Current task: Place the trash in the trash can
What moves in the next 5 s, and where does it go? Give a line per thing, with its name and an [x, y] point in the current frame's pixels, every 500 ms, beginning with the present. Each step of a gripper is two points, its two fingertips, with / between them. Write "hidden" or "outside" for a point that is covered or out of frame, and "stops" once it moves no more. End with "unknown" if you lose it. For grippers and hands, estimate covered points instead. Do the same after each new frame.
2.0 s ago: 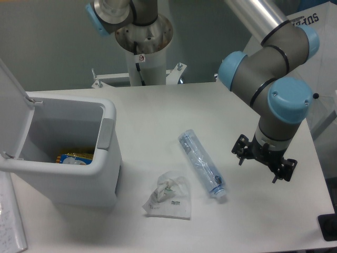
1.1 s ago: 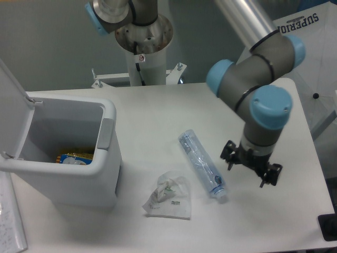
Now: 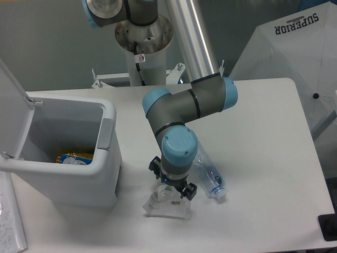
crumpled white plastic bag: [170, 197] [170, 197] [168, 202] [170, 206] [156, 202] [137, 194] [96, 158] [47, 137] [48, 141] [70, 156] [77, 165]
gripper: [182, 195]/[159, 177] [177, 198]/[154, 181] [167, 192]/[167, 192] [171, 195]/[171, 195] [163, 202]/[163, 202] [138, 191]/[138, 191] [97, 152]/[97, 152] [47, 128]/[45, 125] [45, 127]/[15, 92] [66, 124]/[34, 91] [132, 127]/[96, 100]

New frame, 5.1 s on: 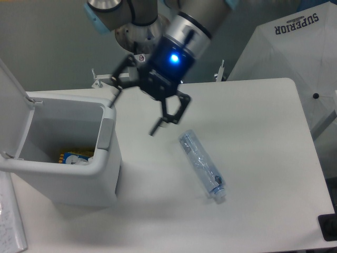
clear plastic water bottle: [202, 164] [202, 164] [202, 164] [202, 164] [202, 164] [202, 164] [202, 164] [202, 164] [205, 163] [201, 171] [191, 186]
gripper: [146, 129]/[109, 104] [203, 170]/[168, 157] [227, 190]/[196, 183] [237, 184]/[207, 180] [238, 187]/[209, 186] [236, 188]/[208, 190] [238, 194]/[212, 199] [232, 194]/[214, 198] [220, 197]/[220, 197] [220, 208]/[220, 208] [207, 217]/[207, 217]

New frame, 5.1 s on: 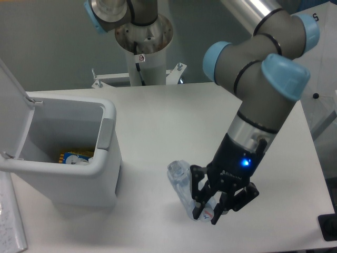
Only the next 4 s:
clear plastic water bottle: [189, 190] [167, 188] [112, 157] [75, 132] [60, 125] [73, 143] [77, 144] [68, 138] [64, 138]
gripper: [206, 218]/[206, 218] [173, 196]/[173, 196] [105, 148]/[105, 148] [35, 104]/[35, 104] [32, 97]/[32, 96] [59, 126]/[37, 92] [99, 141]/[71, 109] [214, 170]/[175, 147] [244, 187]/[206, 171]

